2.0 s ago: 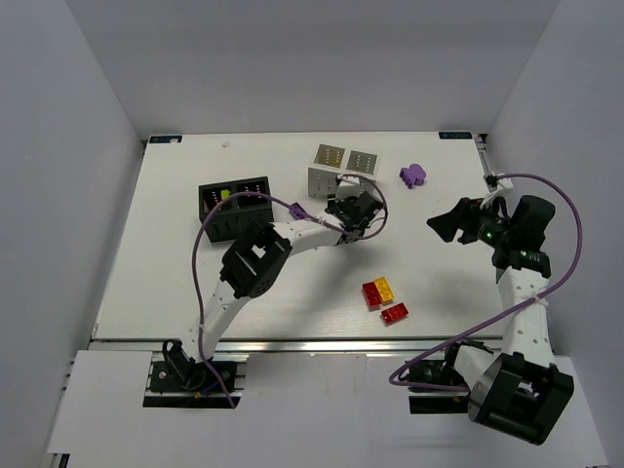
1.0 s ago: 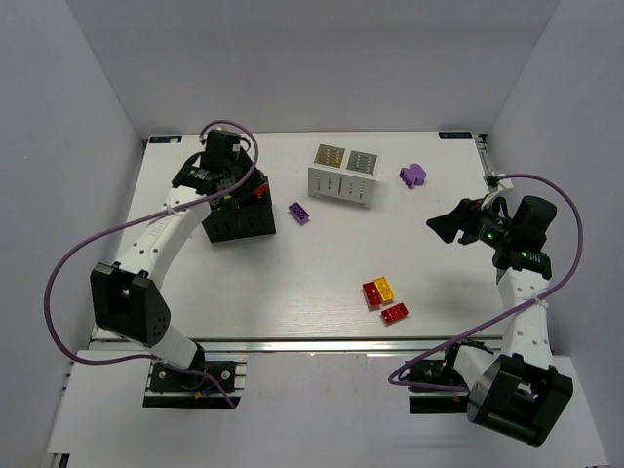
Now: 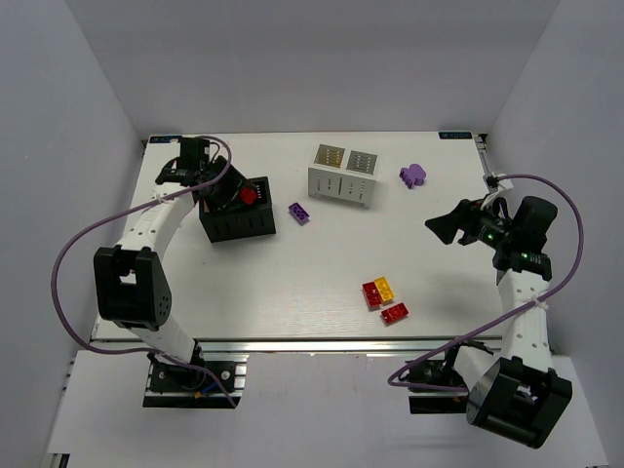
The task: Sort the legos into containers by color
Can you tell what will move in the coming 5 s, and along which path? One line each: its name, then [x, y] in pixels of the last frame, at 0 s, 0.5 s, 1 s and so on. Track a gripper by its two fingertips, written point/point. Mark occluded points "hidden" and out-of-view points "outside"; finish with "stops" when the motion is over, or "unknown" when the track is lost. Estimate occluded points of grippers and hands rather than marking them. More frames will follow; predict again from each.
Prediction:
small red lego brick: [248, 196] [256, 201] hidden hidden [258, 203] stops
red lego brick: [395, 314] [395, 314] [395, 314] [395, 314] [395, 314] [395, 314] [395, 314] [396, 314] [374, 253] [361, 184] [335, 162]
robot's left gripper: [245, 202]/[255, 188] [255, 190]/[259, 186] [268, 215]/[281, 215] [268, 232]/[282, 241] [264, 236]/[280, 245] [263, 237]/[279, 246] [263, 236]/[279, 245] [263, 237]/[279, 246] [266, 238]/[280, 248] [268, 237]/[282, 248] [260, 233]/[277, 244]
robot's right gripper: [427, 221]/[444, 216] [422, 227]/[436, 219] [399, 255]/[411, 236] [408, 303]/[409, 273] [408, 321]/[401, 292] [403, 322]/[396, 296] [400, 325]/[393, 303] [398, 319]/[394, 308] [373, 260]/[373, 247] [357, 189]/[364, 179] [345, 167]/[353, 159]

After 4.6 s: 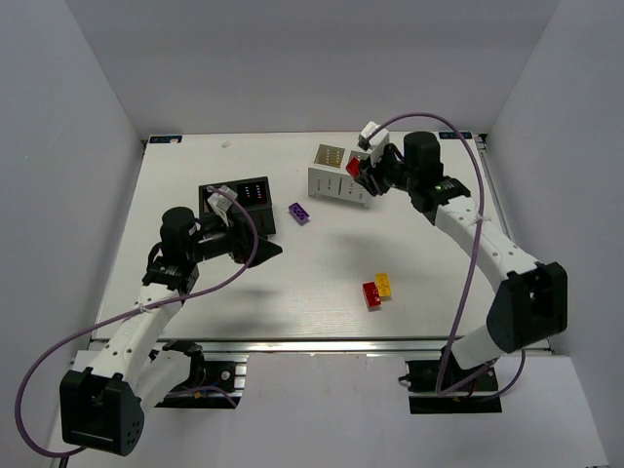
red lego brick: [358, 169] [329, 160] [261, 180] [254, 199] stops
robot's left gripper: [268, 237]/[282, 248] [250, 228]/[271, 239] [214, 220]/[243, 222] [214, 221]/[243, 223] [242, 224]/[252, 226] [297, 256]/[313, 257] [326, 287]/[355, 290] [350, 299]/[381, 304] [354, 299]/[384, 304] [355, 300]/[385, 304] [352, 296]/[379, 299]
robot's right gripper: [355, 178]/[363, 168] [331, 170]/[336, 161] [260, 185]/[262, 175] [245, 198]/[249, 184] [256, 182]/[256, 181] [361, 197]/[381, 183] [403, 207]/[422, 198] [417, 207]/[438, 201] [421, 207]/[441, 202] stops

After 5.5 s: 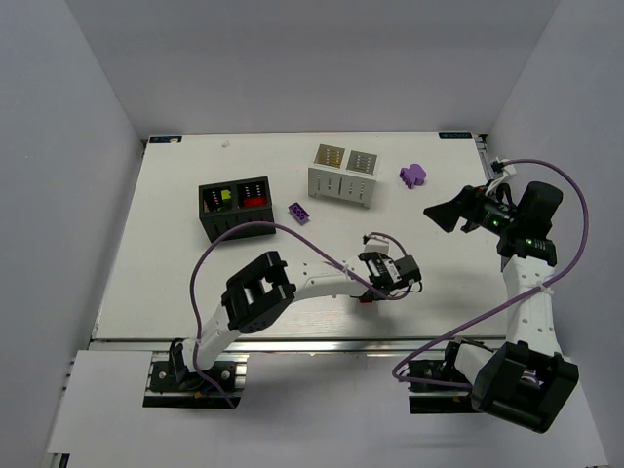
red lego brick: [367, 292] [349, 295] hidden hidden hidden [253, 198] hidden [255, 200] stops
robot's left gripper: [356, 290]/[370, 291] [342, 290]/[354, 292] [291, 219]/[305, 219] [247, 192]/[260, 190] [236, 192]/[249, 190] [241, 188]/[261, 185] [281, 216]/[301, 223] [277, 215]/[296, 227] [270, 210]/[292, 222] stops
robot's right gripper: [425, 208]/[444, 203] [427, 209]/[439, 205] [429, 211]/[429, 211] [427, 213]/[428, 212] [425, 215]/[429, 212] [415, 233]/[421, 221] [394, 258]/[399, 236] [389, 278]/[382, 248] [388, 260]/[380, 230] [384, 197]/[402, 174] [375, 199]/[392, 179]

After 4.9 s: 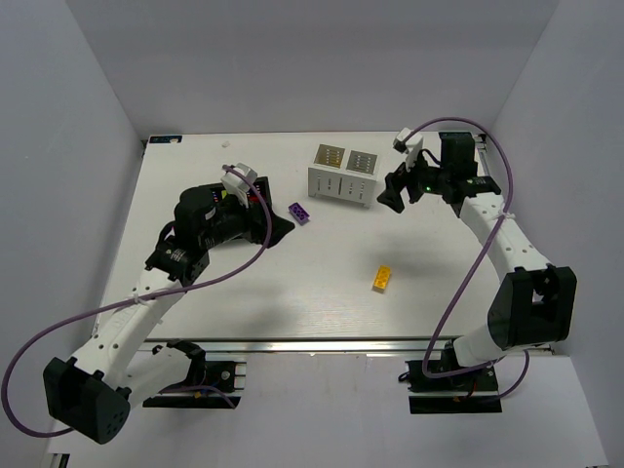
yellow lego brick: [382, 279] [382, 279] [382, 279] [382, 279] [381, 280] [381, 279] [359, 236] [327, 153] [324, 151] [325, 152] [330, 161]
robot's left gripper: [272, 211]/[294, 224] [274, 216]/[296, 229] [273, 216]/[296, 229] [273, 217]/[296, 229] [272, 217]/[295, 230] [271, 217]/[294, 229] [268, 218]/[292, 231] [268, 220]/[292, 232] [267, 220]/[291, 233] [266, 220]/[290, 233] [282, 222]/[302, 228]
robot's right gripper: [377, 198]/[394, 178] [364, 218]/[376, 194] [389, 275]/[372, 249] [390, 285]/[371, 264] [388, 285]/[370, 269] [385, 284]/[376, 276] [362, 234]/[361, 223] [329, 160]/[337, 151] [323, 155]/[331, 148] [322, 151]/[332, 144] [325, 159]/[344, 146]

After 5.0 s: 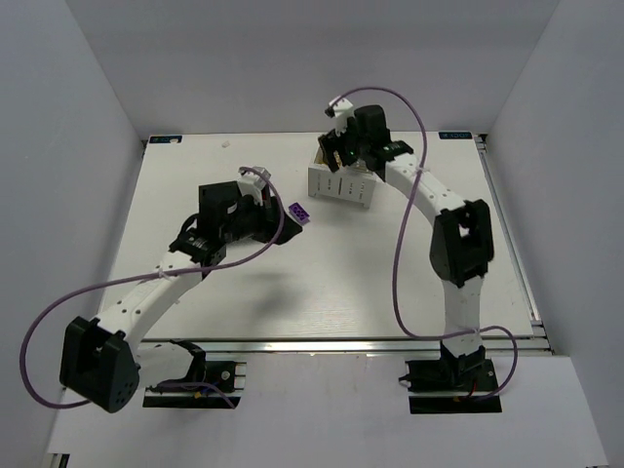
purple rectangular lego brick: [299, 213] [299, 213] [299, 213] [299, 213] [299, 213] hidden hidden [348, 150] [362, 155] hidden hidden
robot's left gripper: [282, 222]/[302, 228] [318, 213]/[345, 209] [295, 215]/[321, 208] [290, 215]/[315, 209] [282, 213]/[305, 207] [288, 215]/[306, 211] [297, 217]/[308, 215] [344, 152]/[356, 153] [355, 161]/[366, 162] [356, 155]/[367, 157] [352, 158]/[374, 160]
robot's right gripper: [325, 159]/[345, 146] [393, 182]/[398, 179] [407, 193]/[413, 188] [413, 196]/[420, 191] [416, 196]/[423, 191] [415, 198]/[422, 194] [414, 200]/[425, 193] [425, 199]/[427, 197] [429, 198]/[433, 196] stops

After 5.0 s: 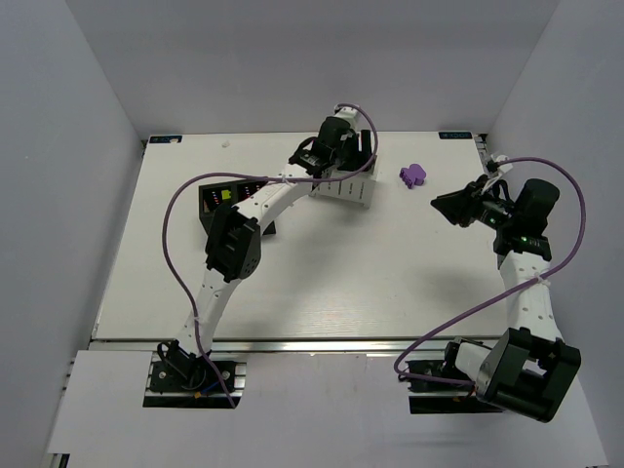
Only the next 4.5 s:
robot's left gripper: [352, 159]/[374, 160] [349, 152]/[353, 153] [258, 235]/[286, 249] [239, 234]/[270, 247] stops
robot's right gripper: [432, 200]/[437, 197] [427, 206]/[438, 199] [420, 182]/[438, 168] [415, 176]/[435, 159] [420, 157]/[441, 138] [419, 156]/[442, 147] [409, 162]/[431, 161] [401, 160]/[423, 160] [406, 165]/[428, 165] [407, 174]/[426, 174]

